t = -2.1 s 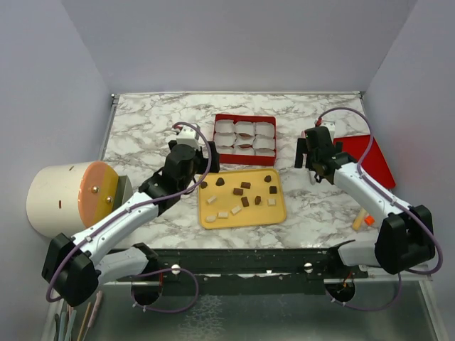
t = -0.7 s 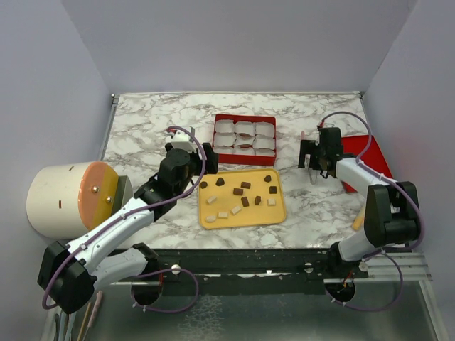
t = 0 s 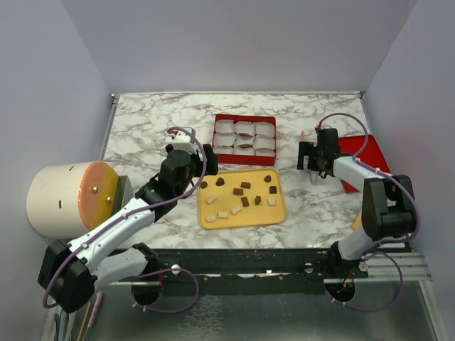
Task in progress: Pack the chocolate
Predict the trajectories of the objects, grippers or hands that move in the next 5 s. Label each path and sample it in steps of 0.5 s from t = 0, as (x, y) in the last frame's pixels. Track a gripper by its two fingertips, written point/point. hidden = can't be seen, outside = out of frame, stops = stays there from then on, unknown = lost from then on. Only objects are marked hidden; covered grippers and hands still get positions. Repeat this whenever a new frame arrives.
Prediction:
pink-tipped metal tongs: (310, 156) (310, 156) (312, 156) (314, 156) (316, 154) (318, 152) (311, 155) (298, 173) (285, 198) (280, 214) (275, 216)
robot's right gripper: (301, 164)/(323, 166) (301, 162)/(321, 163) (305, 161)/(317, 162) (311, 163)/(316, 163) (313, 161)/(318, 161) (315, 160)/(319, 160) (310, 161)/(314, 162) (288, 181)/(293, 180) (284, 206)/(288, 206) (280, 221)/(284, 220) (274, 222)/(281, 220)

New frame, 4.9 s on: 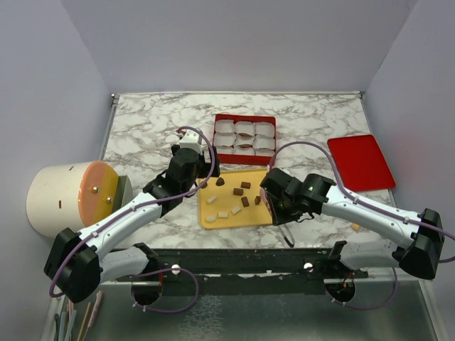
pink-tipped metal tongs: (276, 216) (273, 217) (271, 218) (271, 218) (269, 212) (267, 195) (277, 152) (271, 143) stops
robot's right gripper: (275, 222)/(281, 220) (273, 223)/(280, 221) (271, 224)/(279, 222) (271, 226)/(279, 223) (272, 222)/(272, 222) (268, 198)/(268, 198) (280, 158)/(280, 158) (273, 151)/(273, 151) (270, 147)/(273, 147) (271, 148)/(276, 147) (271, 149)/(277, 148)

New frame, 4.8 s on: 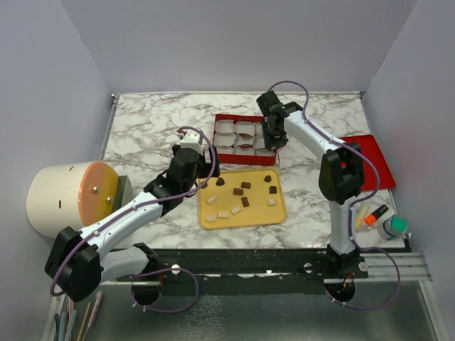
pink-tipped metal tongs: (272, 142) (272, 142) (272, 141) (272, 142) (272, 142) (273, 140) (278, 153) (272, 180) (264, 208) (261, 217) (262, 220)
robot's right gripper: (271, 149)/(276, 148) (270, 149)/(277, 148) (270, 148)/(276, 147) (269, 148)/(276, 147) (269, 148)/(276, 147) (270, 145)/(277, 144) (277, 157)/(285, 156) (270, 195)/(277, 192) (263, 215)/(271, 212) (259, 227)/(266, 223) (263, 226)/(271, 223)

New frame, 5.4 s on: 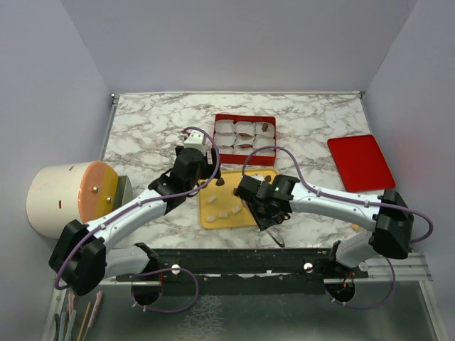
pink-tipped metal tongs: (262, 220) (260, 220) (258, 220) (258, 218) (259, 202) (261, 201) (263, 203) (263, 201) (261, 199) (259, 198) (257, 197)
robot's right gripper: (263, 227)/(270, 223) (260, 226)/(268, 222) (258, 226)/(266, 222) (262, 225)/(265, 224) (259, 209)/(261, 208) (262, 203)/(267, 201) (264, 213)/(272, 208) (266, 207)/(275, 202) (263, 206)/(271, 201) (259, 203)/(267, 198) (256, 203)/(264, 198)

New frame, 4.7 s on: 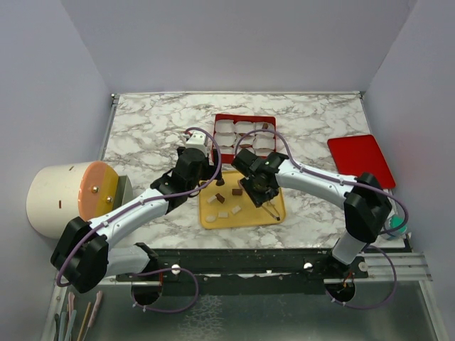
pink-tipped metal tongs: (258, 198) (256, 197) (256, 191) (258, 183) (267, 165) (269, 158) (269, 155) stops
robot's right gripper: (259, 204)/(267, 199) (257, 202)/(262, 199) (257, 199)/(262, 196) (257, 188)/(262, 186) (267, 169)/(272, 168) (272, 162)/(277, 161) stops

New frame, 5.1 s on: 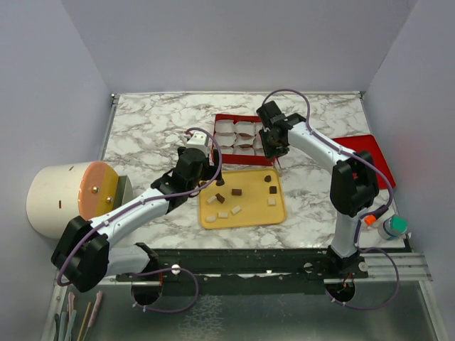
pink-tipped metal tongs: (269, 153) (269, 152) (269, 152) (269, 152) (269, 154) (267, 162) (266, 170) (263, 188) (260, 196) (257, 201) (256, 202)
robot's right gripper: (270, 158)/(276, 156) (269, 156)/(276, 155) (269, 157)/(276, 155) (269, 157)/(276, 155) (269, 157)/(277, 155) (270, 156)/(277, 155) (267, 171)/(274, 169) (262, 197)/(269, 193) (258, 204)/(265, 199) (258, 208)/(265, 202) (257, 210)/(265, 204)

